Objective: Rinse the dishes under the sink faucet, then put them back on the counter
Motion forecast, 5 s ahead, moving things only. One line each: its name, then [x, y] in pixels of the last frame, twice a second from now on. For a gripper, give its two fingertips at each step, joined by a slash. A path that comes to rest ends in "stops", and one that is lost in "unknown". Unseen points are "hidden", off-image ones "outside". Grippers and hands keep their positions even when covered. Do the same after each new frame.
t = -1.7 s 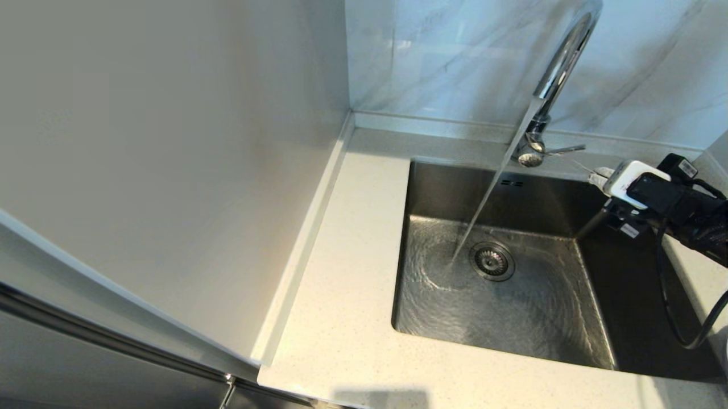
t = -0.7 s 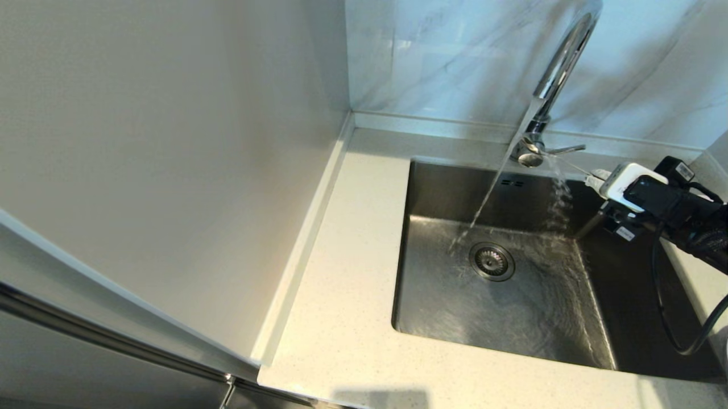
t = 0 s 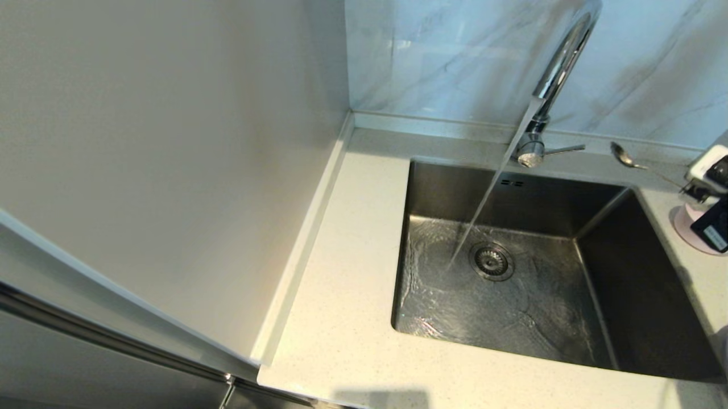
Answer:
robot's right gripper: [687, 194]/[688, 193] outside outside outside outside outside outside outside [699, 251]/outside [669, 224]/outside [662, 222]/[727, 224]

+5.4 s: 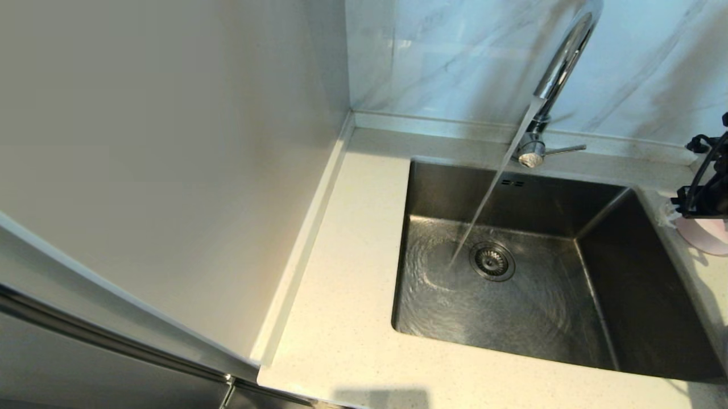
pink bowl: [706, 225] [708, 226] [702, 230] [668, 225] [610, 221] [548, 207] [522, 205] [514, 198] [506, 191] stops
robot's right gripper: [665, 223]/outside [675, 229]/[713, 230] [684, 228]/[686, 228] [639, 223]/[640, 223] [590, 224]/[591, 223] [532, 214]/[533, 213] [510, 212]/[511, 211] [493, 206]/[494, 205] [485, 198]/[486, 197] stops

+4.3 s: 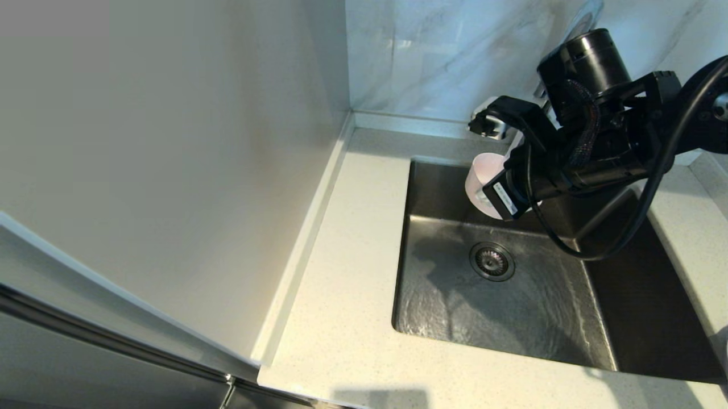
pink bowl: [502, 187] [505, 188] [509, 188] [512, 188] [514, 187] [517, 186] [519, 184] [523, 182] [526, 180] [533, 179] [545, 180]
robot's right gripper: [485, 196]/[485, 196] [488, 198]/[489, 198] [489, 198]/[490, 197] [492, 198]/[493, 197] [497, 195]/[497, 194] [498, 192]/[499, 191] [500, 189]/[501, 188] [503, 183]/[504, 183] [505, 183]/[506, 182] [508, 184]/[509, 183] [523, 183]/[524, 183]

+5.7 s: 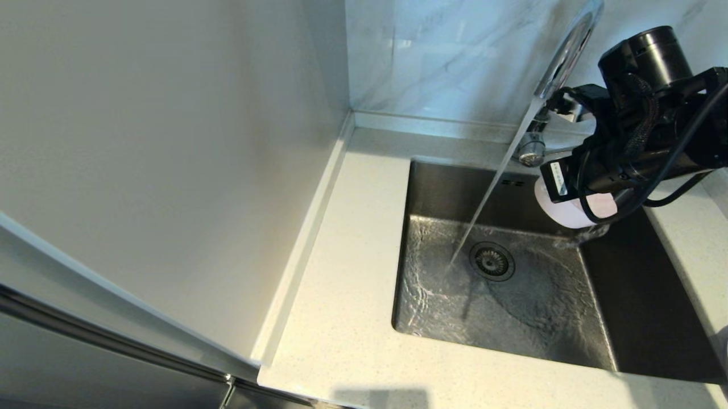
pink bowl: [574, 197] [580, 224] [565, 219] [567, 191] [570, 192] [585, 187] [598, 166] [598, 141] [580, 151] [567, 152] [560, 156]
robot's right gripper: [550, 188]/[551, 187] [561, 207]/[563, 207] [565, 196]/[566, 197] [578, 139]/[579, 141] [583, 158]/[583, 159] [631, 111]/[630, 113] [671, 73]/[671, 75] [641, 97]/[640, 98] [615, 117]/[615, 119] [599, 117]/[598, 118] [590, 121]/[589, 122]

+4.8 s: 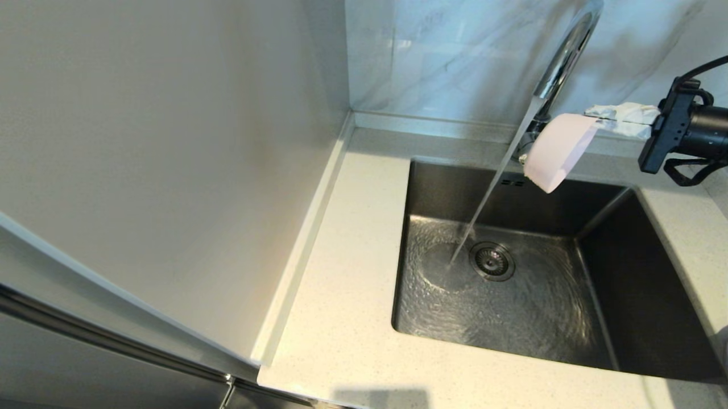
pink bowl: [560, 152] [560, 161] [552, 192] [545, 199] [529, 176] [525, 173] [527, 182] [534, 192] [572, 200] [634, 203] [659, 191]
robot's right gripper: [592, 118]/[591, 120] [588, 130]/[588, 132] [568, 168]/[568, 169] [553, 164]/[553, 165] [538, 142]/[538, 143] [535, 140]/[535, 142] [536, 151]/[536, 152] [536, 159]/[536, 160] [610, 139]/[611, 140] [685, 165]/[685, 167] [689, 122]/[689, 124]

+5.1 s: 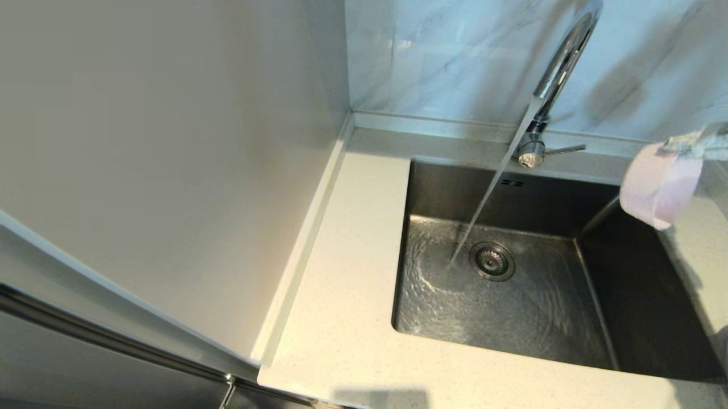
pink bowl: [661, 185] [704, 256] [712, 258] [719, 256] [721, 257] stops
robot's right gripper: [673, 148]/[674, 149] [692, 250]/[694, 250] [698, 270]/[700, 270] [713, 258]/[715, 258] [721, 260]/[724, 260] [700, 257]/outside [692, 223]/outside [708, 246]/outside outside outside [630, 213]/[632, 213]

